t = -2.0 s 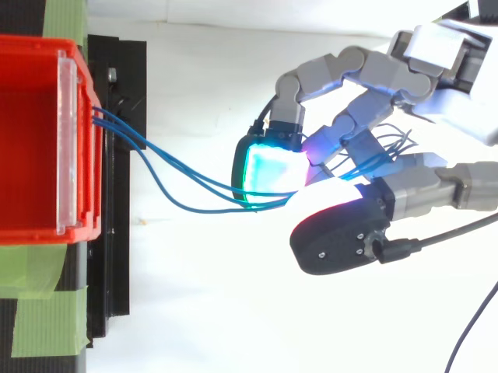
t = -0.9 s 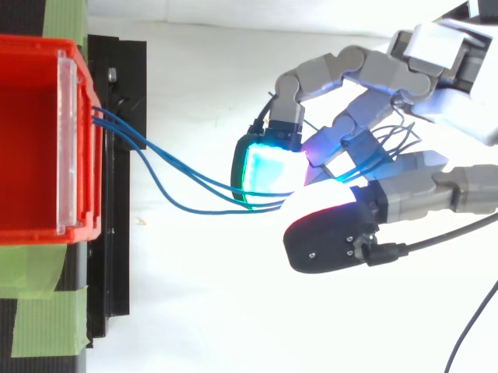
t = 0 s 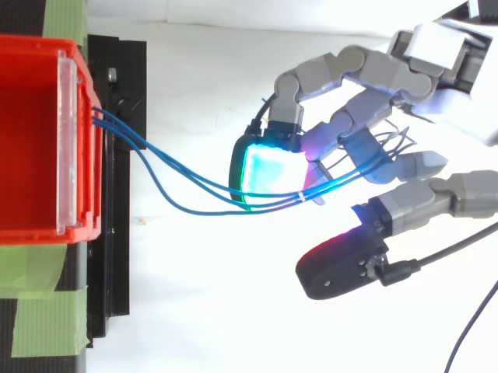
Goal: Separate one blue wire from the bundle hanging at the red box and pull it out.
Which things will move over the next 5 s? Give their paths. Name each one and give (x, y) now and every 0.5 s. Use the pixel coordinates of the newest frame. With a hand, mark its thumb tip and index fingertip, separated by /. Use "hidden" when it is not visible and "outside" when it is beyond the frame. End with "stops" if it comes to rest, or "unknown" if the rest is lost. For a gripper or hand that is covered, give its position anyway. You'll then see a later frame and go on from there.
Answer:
robot hand: (289, 259)/(267, 209) (284, 228)/(267, 210) (284, 244)/(269, 211) (286, 242)/(268, 212) (287, 240)/(268, 213) (289, 237)/(268, 213) (282, 224)/(269, 212) (281, 222)/(269, 211) (282, 222)/(269, 210) (288, 228)/(270, 209) (288, 233)/(269, 211)

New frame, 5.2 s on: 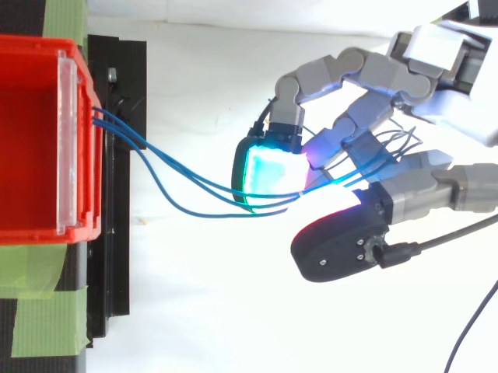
robot hand: (288, 235)/(269, 211) (282, 232)/(269, 211) (281, 236)/(267, 213) (286, 232)/(267, 213) (281, 219)/(268, 212) (280, 218)/(268, 212) (282, 226)/(268, 212) (283, 228)/(268, 212) (281, 220)/(267, 213) (279, 211)/(267, 213) (279, 212)/(267, 213)

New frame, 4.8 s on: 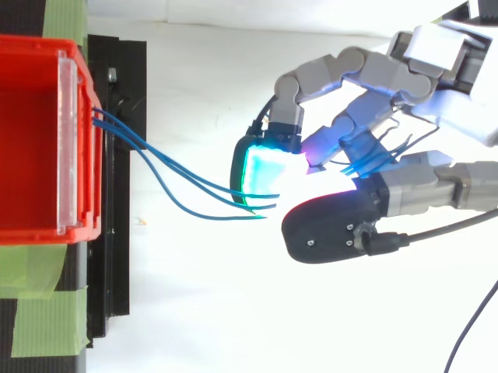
robot hand: (279, 210)/(267, 213) (279, 214)/(267, 212) (280, 221)/(266, 212) (280, 225)/(265, 212) (282, 240)/(263, 213) (283, 241)/(262, 213) (285, 240)/(263, 213) (286, 237)/(263, 213) (285, 232)/(263, 213) (283, 226)/(263, 213) (281, 224)/(264, 212)

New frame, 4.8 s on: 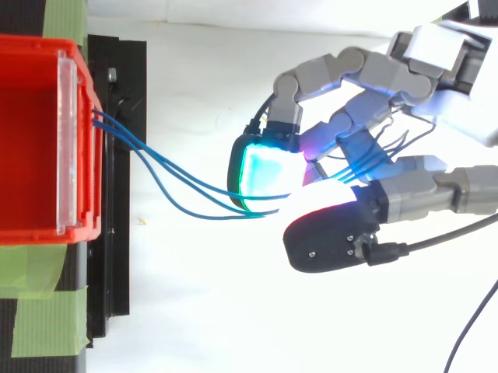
robot hand: (281, 222)/(264, 212) (282, 226)/(264, 212) (283, 230)/(263, 213) (283, 233)/(263, 213) (283, 230)/(264, 212) (286, 236)/(265, 212) (288, 238)/(265, 212) (283, 230)/(265, 212) (282, 235)/(266, 213) (282, 243)/(266, 213) (288, 252)/(266, 212)

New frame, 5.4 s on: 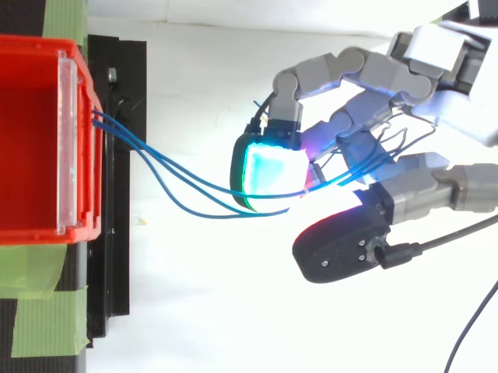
blue wire: (268, 197) (268, 195) (268, 193) (268, 192) (268, 192) (268, 193) (268, 197) (261, 195) (252, 191) (245, 191) (237, 193)
blue wire bundle: (257, 214) (257, 213) (257, 212) (257, 211) (257, 211) (257, 213) (257, 217) (245, 214) (227, 205) (208, 204) (190, 206)
robot hand: (289, 235)/(268, 211) (286, 234)/(266, 210) (282, 233)/(264, 209) (281, 237)/(263, 207) (289, 241)/(265, 207) (289, 216)/(268, 210) (279, 212)/(271, 214) (277, 215)/(272, 214) (277, 217)/(273, 214) (280, 225)/(275, 217) (285, 238)/(278, 223)

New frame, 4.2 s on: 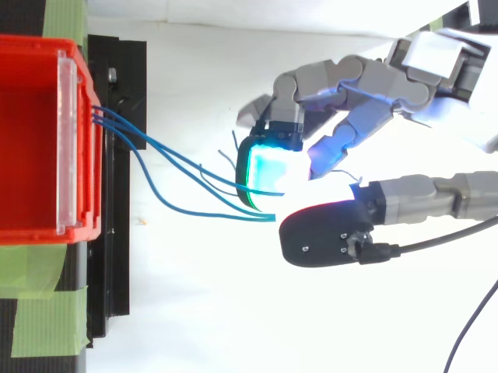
blue wire: (249, 190) (242, 192) (234, 194) (229, 191) (227, 185) stops
blue wire bundle: (219, 202) (201, 205) (183, 207) (171, 209) stops
robot hand: (277, 218)/(272, 214) (282, 230)/(276, 219) (287, 243)/(280, 225) (289, 247)/(280, 225) (287, 242)/(278, 219) stops

